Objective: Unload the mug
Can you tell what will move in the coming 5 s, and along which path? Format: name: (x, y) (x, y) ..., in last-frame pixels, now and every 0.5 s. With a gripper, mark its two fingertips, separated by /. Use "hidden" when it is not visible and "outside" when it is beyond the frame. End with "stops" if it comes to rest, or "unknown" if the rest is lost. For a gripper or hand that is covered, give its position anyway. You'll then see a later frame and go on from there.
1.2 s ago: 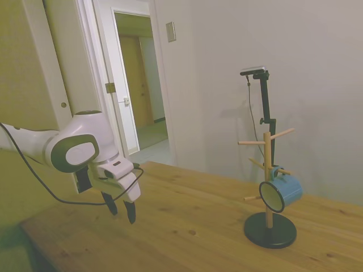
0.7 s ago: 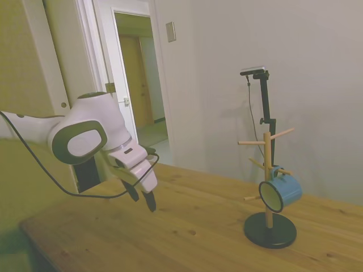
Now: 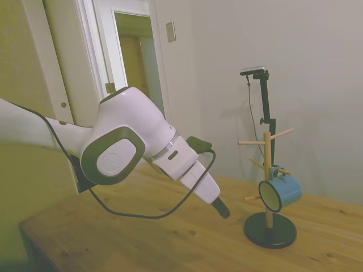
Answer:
blue enamel mug: (281, 192) (281, 192) (281, 192) (281, 192) (281, 192) (281, 191) (283, 190) (288, 188) (283, 187) (283, 186) (278, 198)
gripper: (227, 215)/(210, 200) (269, 223)/(249, 206) (289, 210)/(268, 196) (304, 208)/(281, 194) (310, 209)/(286, 195) (302, 205)/(288, 197) (292, 200)/(287, 197) (285, 195)/(284, 195) (280, 187)/(279, 186) (280, 181)/(280, 180) (294, 196)/(294, 195)

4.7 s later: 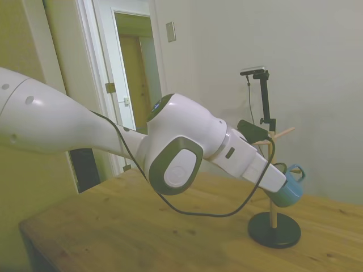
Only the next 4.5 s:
blue enamel mug: (284, 186) (274, 207) (210, 213) (185, 213) (190, 217) (193, 221) (194, 223) stops
gripper: (284, 183)/(284, 182) (283, 204)/(283, 204) (208, 211)/(208, 211) (190, 207)/(189, 207) (198, 215)/(197, 214) (201, 220)/(201, 219) (201, 222)/(201, 222) (203, 226)/(201, 223) (202, 211)/(191, 202) (187, 177)/(170, 169)

